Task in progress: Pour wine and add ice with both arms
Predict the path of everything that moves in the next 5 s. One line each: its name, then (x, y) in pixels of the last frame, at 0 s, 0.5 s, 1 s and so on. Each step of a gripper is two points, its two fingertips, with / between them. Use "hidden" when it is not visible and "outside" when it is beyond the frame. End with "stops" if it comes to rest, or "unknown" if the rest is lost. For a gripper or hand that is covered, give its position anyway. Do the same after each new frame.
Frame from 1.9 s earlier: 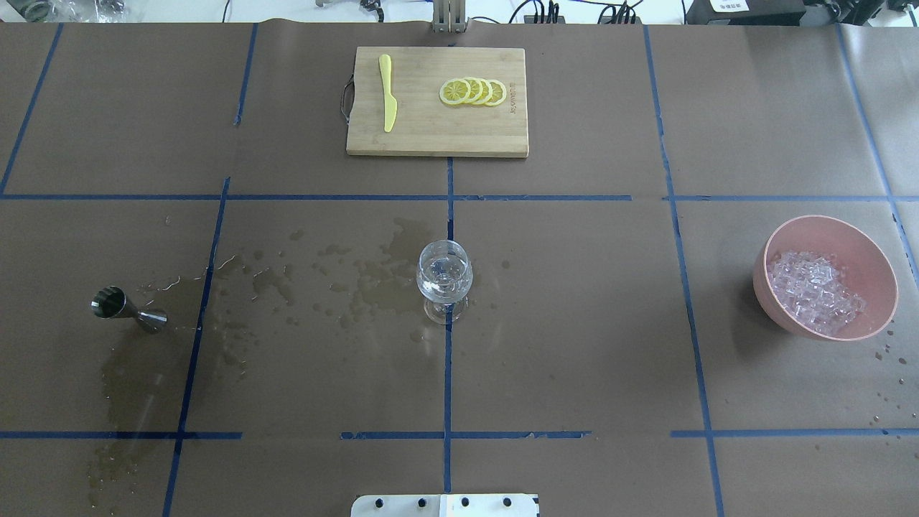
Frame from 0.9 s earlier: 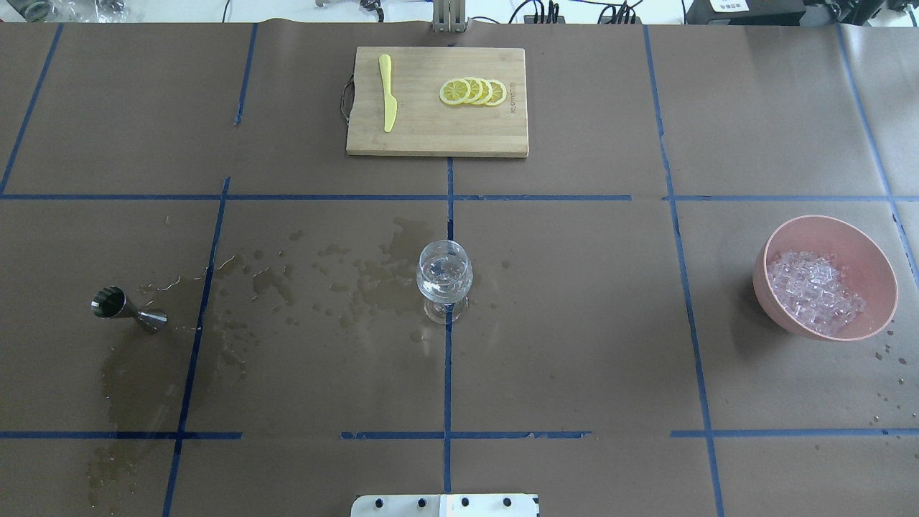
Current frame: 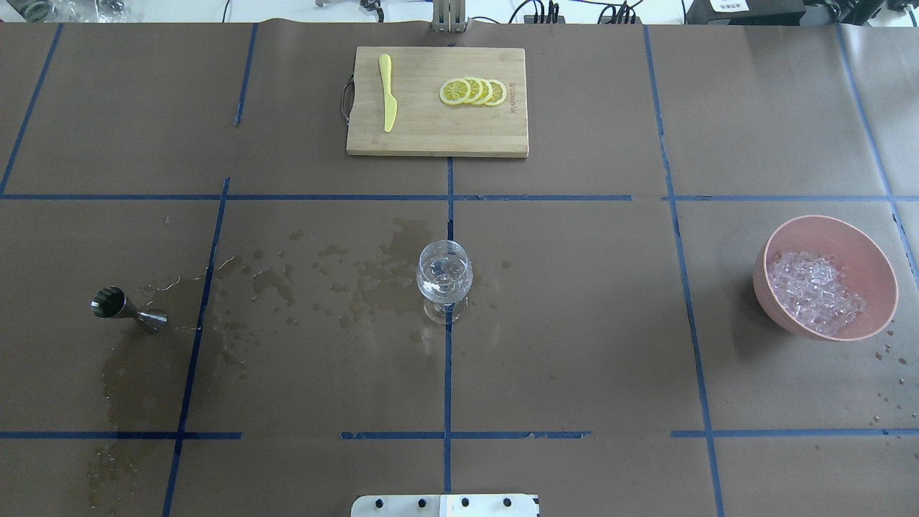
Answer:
robot's left gripper: outside (6, 206)/(42, 231) (17, 235)/(60, 260) (43, 270)/(87, 291) (64, 297)/(113, 316) (67, 308)/(119, 326) (91, 311)/(143, 327) (94, 306)/(148, 320) (113, 308)/(166, 321) stops

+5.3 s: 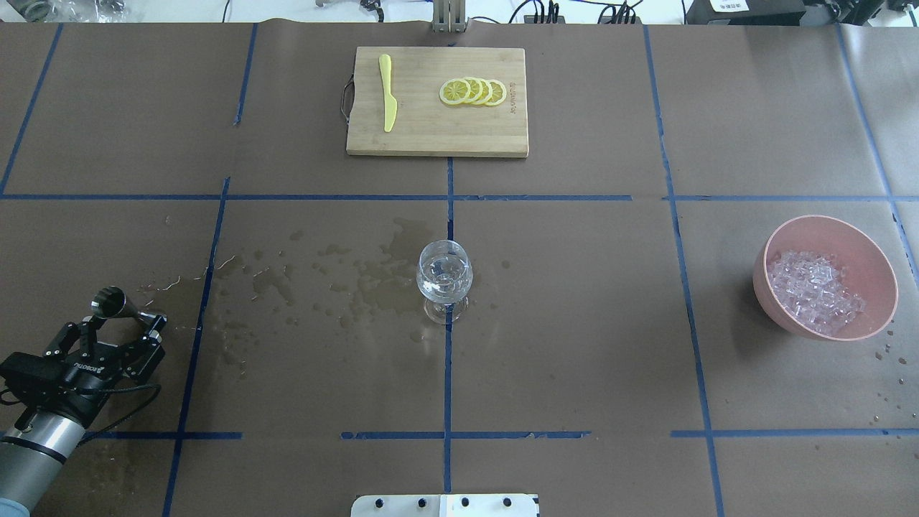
steel jigger: (126, 309) (126, 309) (126, 309) (126, 307) (126, 300) (167, 286) (255, 269) (324, 263) (365, 261) (389, 263) (392, 248)
robot's left gripper: (109, 308)/(161, 321) (112, 305)/(159, 315) (117, 302)/(158, 311) (133, 302)/(146, 304) (136, 295)/(148, 298) (171, 275)/(184, 279) (264, 261)/(278, 266) (315, 254)/(329, 261) (369, 249)/(382, 257) (381, 249)/(391, 258) (390, 239)/(397, 248)

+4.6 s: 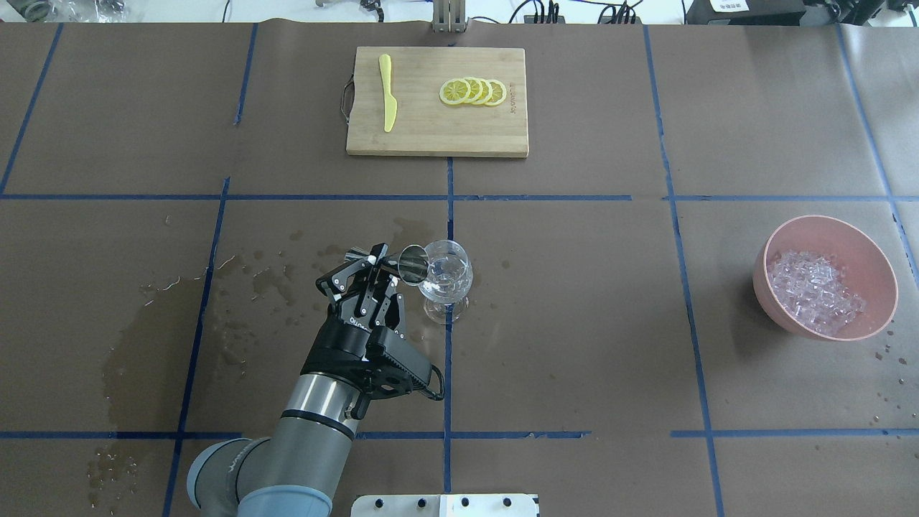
steel jigger: (392, 263) (392, 246) (391, 229) (391, 213) (391, 205) (355, 200) (280, 220) (148, 254) (80, 260) (71, 281) (67, 289)
robot's left gripper: (382, 248)/(392, 257) (393, 236)/(400, 246) (396, 214)/(399, 224) (389, 195)/(389, 205) (390, 188)/(387, 198) (361, 176)/(364, 187) (276, 201)/(286, 210) (149, 234)/(163, 243) (96, 254)/(110, 261) (82, 272)/(95, 279) (79, 282)/(92, 288)

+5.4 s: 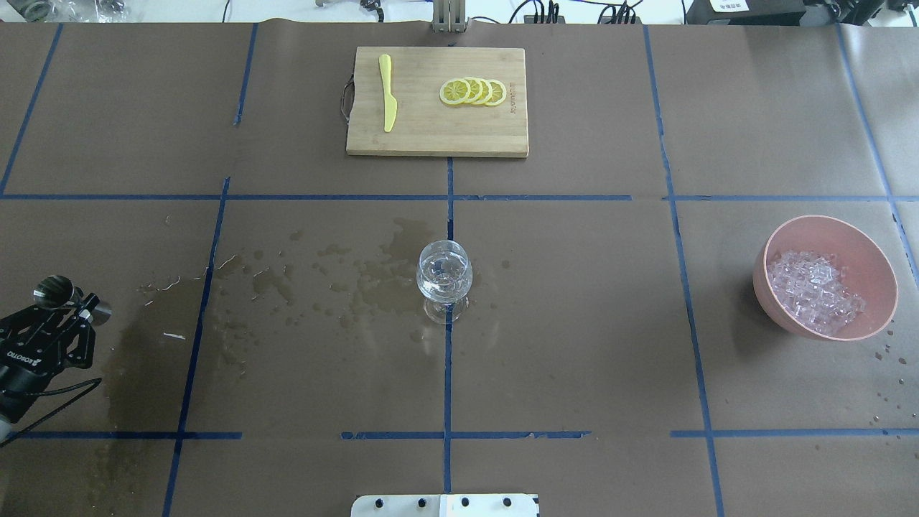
steel jigger: (69, 300) (100, 324) (111, 335) stops
robot's left gripper: (89, 300)/(102, 305) (119, 322)/(130, 326) (123, 329)/(134, 333) (120, 329)/(137, 335) (114, 332)/(144, 343) (74, 350)/(117, 375) outside/(21, 410) outside outside outside/(6, 178) outside
robot's right gripper: outside outside outside outside outside outside outside outside (905, 208)/outside (815, 246)/(865, 245) (800, 271)/(853, 269)

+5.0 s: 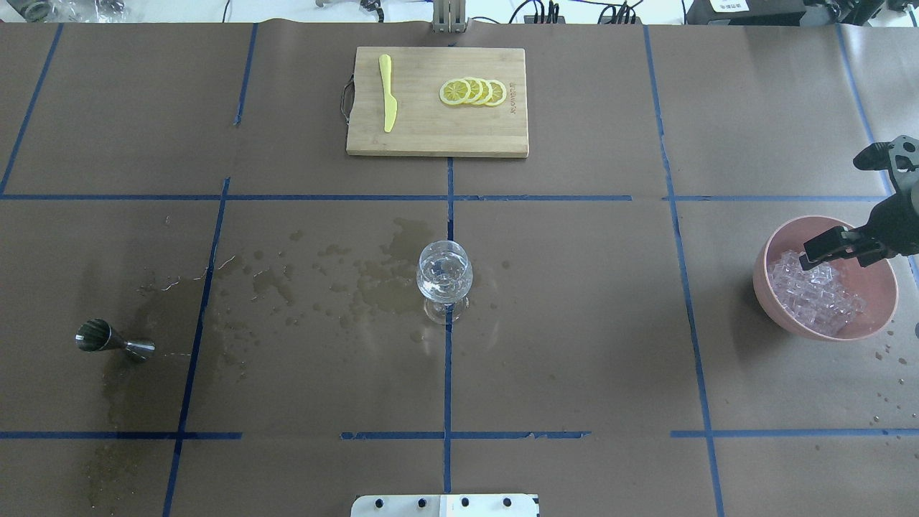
clear ice cube: (808, 277) (809, 277) (810, 279) (810, 264) (691, 223) (528, 235) (437, 249) (440, 264) stops
robot's right gripper: (800, 271)/(853, 269) (796, 283)/(848, 284) (807, 287)/(829, 288) (802, 257)/(817, 257) (716, 208)/(731, 211) (513, 239)/(529, 246) (432, 249)/(448, 258) (425, 243)/(456, 260) (524, 218)/(582, 246) (733, 190)/(794, 198) (894, 182)/outside

